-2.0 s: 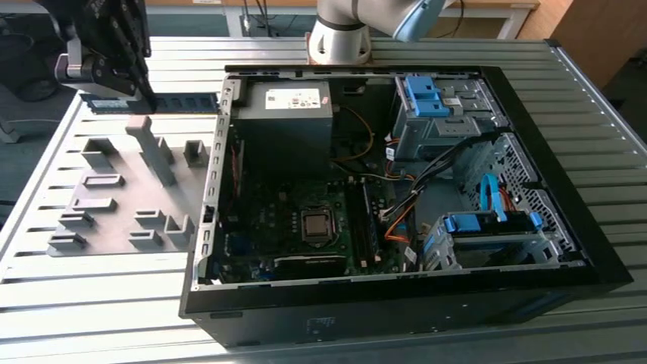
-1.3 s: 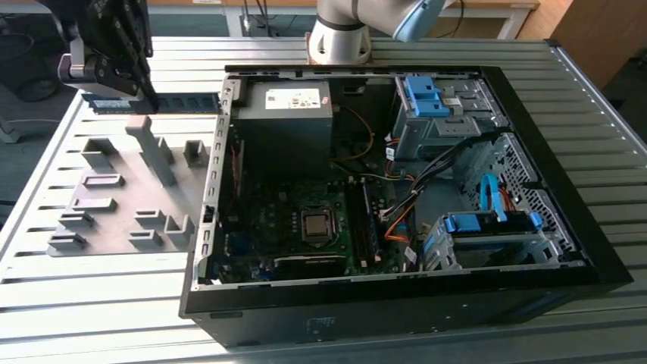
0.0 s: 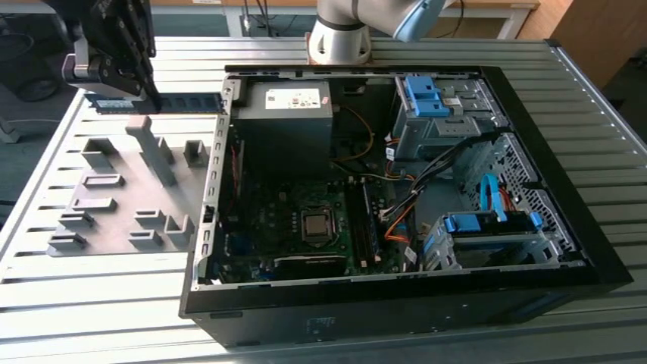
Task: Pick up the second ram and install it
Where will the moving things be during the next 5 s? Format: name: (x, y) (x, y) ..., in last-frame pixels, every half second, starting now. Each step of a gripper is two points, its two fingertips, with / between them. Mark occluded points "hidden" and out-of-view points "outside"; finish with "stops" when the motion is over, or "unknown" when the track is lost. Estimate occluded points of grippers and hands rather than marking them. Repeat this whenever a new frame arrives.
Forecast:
blue RAM stick: (156, 104) (157, 104) (159, 104) (161, 104) (162, 104) (163, 103) (165, 103) (167, 103) (169, 103) stops
gripper: (156, 112)/(155, 115) (157, 112)/(156, 115) (158, 112)/(157, 115) (161, 112)/(160, 115) (162, 112)/(161, 115) (163, 112)/(162, 115) (164, 112)/(163, 115) (166, 112)/(165, 115) stops

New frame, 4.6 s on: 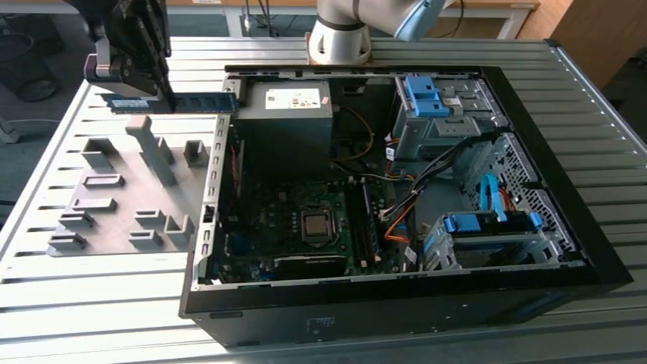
blue RAM stick: (171, 103) (173, 103) (173, 103) (174, 103) (175, 103) (176, 103) (177, 103) (180, 103) (185, 103) (191, 103) (195, 103)
gripper: (170, 112)/(169, 115) (171, 111)/(170, 115) (172, 112)/(171, 115) (173, 111)/(172, 115) (173, 111)/(172, 115) (174, 111)/(173, 115) (175, 111)/(174, 115) (177, 111)/(176, 115) (180, 111)/(180, 115) (182, 111)/(182, 114) (192, 111)/(191, 114)

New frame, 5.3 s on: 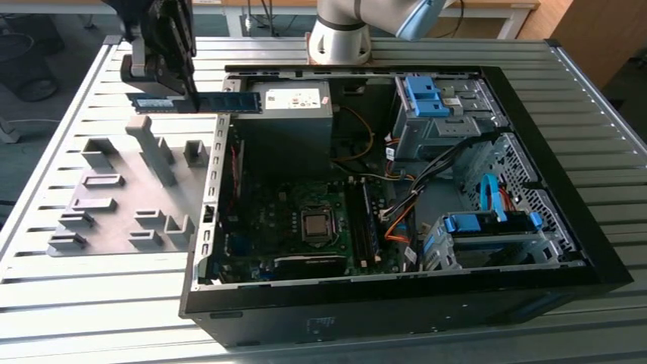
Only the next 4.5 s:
blue RAM stick: (196, 103) (198, 103) (200, 103) (202, 103) (206, 103) (209, 103) (211, 103) (216, 102) (219, 102) (221, 102)
gripper: (193, 111)/(192, 114) (194, 111)/(194, 114) (196, 111)/(195, 114) (199, 111)/(198, 114) (202, 111)/(201, 114) (205, 111)/(204, 114) (207, 111)/(207, 114) (213, 111)/(212, 114) stops

